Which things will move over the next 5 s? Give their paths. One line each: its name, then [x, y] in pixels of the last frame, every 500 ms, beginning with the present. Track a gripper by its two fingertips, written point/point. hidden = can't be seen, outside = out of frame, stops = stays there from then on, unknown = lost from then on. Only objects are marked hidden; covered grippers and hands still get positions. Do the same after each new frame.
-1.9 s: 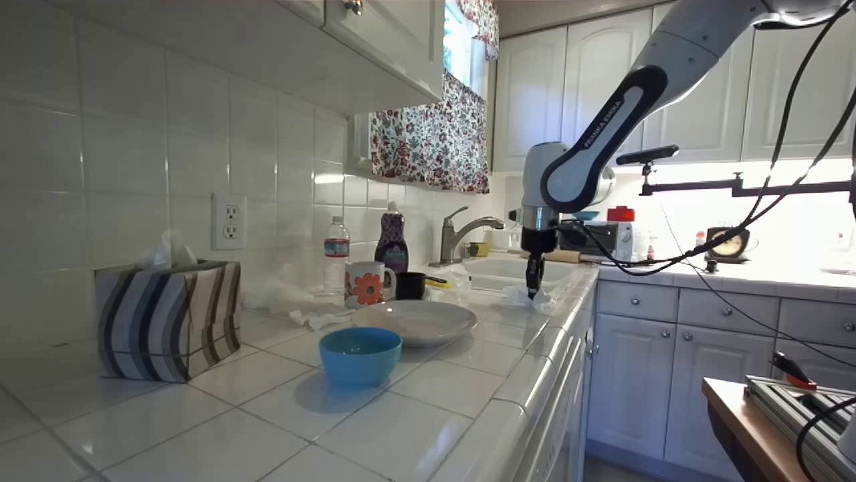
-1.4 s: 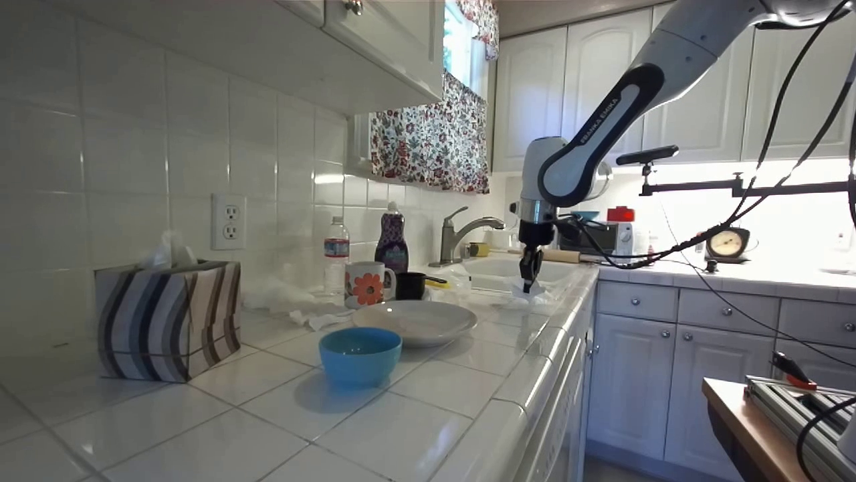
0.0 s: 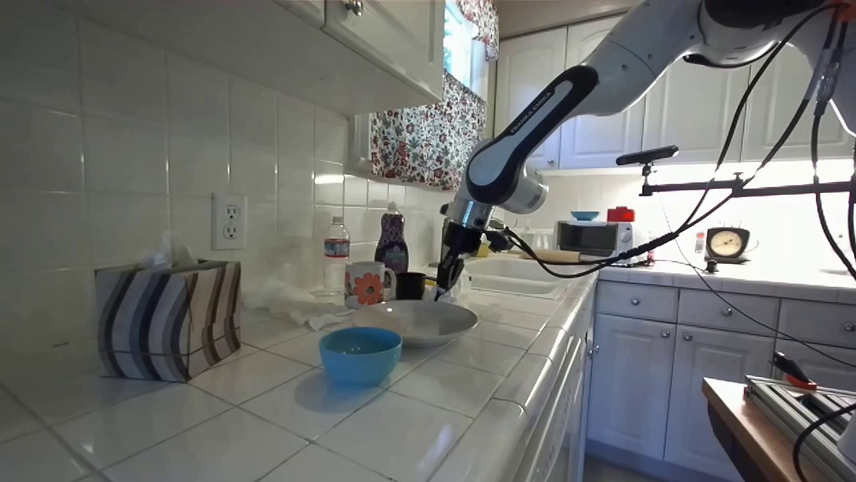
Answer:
white tissue: [448, 291] [469, 305] [530, 297] [535, 299] [513, 305] [511, 296] [509, 286] [510, 278] [515, 272] [519, 266] [508, 264]
gripper: [440, 304]/[440, 304] [466, 310]/[466, 310] [530, 304]/[530, 304] [541, 302]/[541, 303] [511, 304]/[511, 304] [515, 277]/[515, 277] [515, 280]/[511, 284] [529, 272]/[511, 283] [542, 248]/[514, 262] [549, 249]/[519, 263] [542, 249]/[510, 256]

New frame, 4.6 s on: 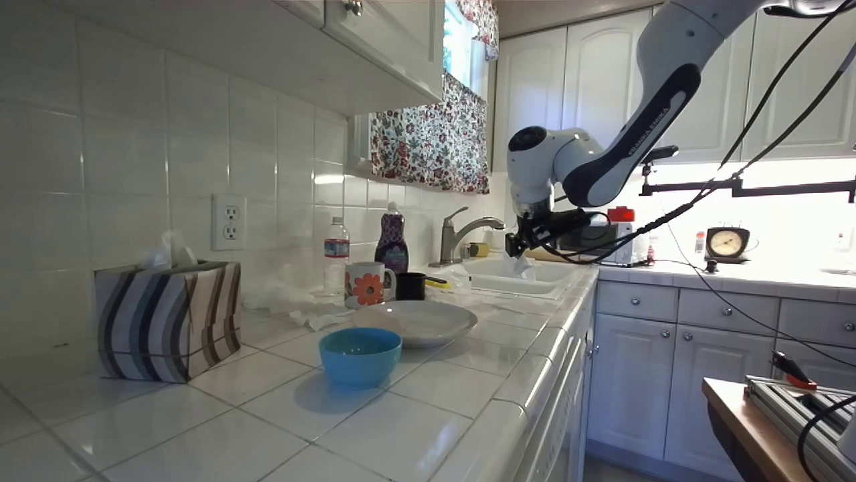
white tissue: [520, 265] [505, 263] [490, 262] [484, 263] [484, 265] [492, 267] [497, 271] [501, 271] [500, 259] [499, 257] [493, 254]
gripper: [550, 247]/[520, 260] [535, 252]/[502, 258] [516, 256]/[486, 256] [514, 257]/[487, 257] [515, 258]/[486, 259] [506, 261]/[493, 262] [512, 262]/[487, 264] [527, 256]/[497, 265] [528, 242]/[498, 251] [528, 241]/[498, 251] [520, 239]/[490, 248]

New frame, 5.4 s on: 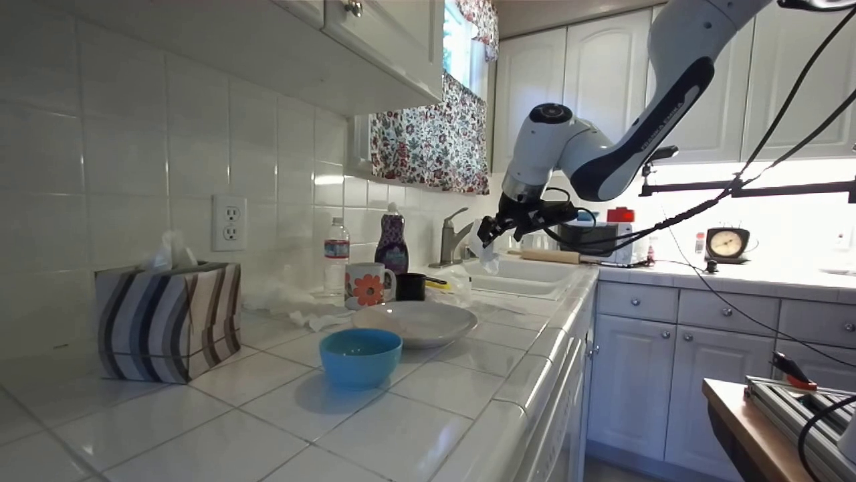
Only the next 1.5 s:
gripper: [513, 239]/[485, 247] [512, 236]/[485, 246] [517, 221]/[485, 226] [498, 235]/[471, 236]

